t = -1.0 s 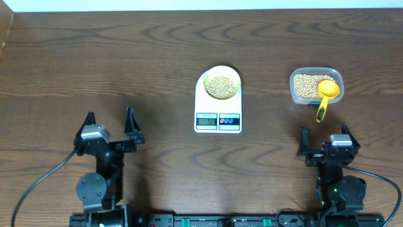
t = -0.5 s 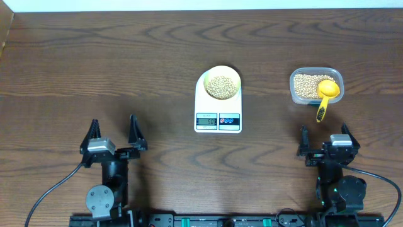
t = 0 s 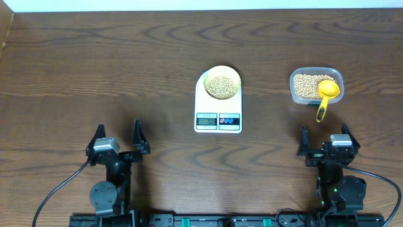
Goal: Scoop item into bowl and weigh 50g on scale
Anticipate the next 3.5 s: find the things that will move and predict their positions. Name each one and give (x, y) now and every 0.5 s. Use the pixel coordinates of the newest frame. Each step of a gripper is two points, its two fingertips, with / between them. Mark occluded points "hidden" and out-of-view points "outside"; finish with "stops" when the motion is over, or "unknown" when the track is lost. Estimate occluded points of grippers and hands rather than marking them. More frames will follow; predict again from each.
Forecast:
robot's left gripper: (103, 124)/(137, 121) (111, 128)/(144, 126) stops

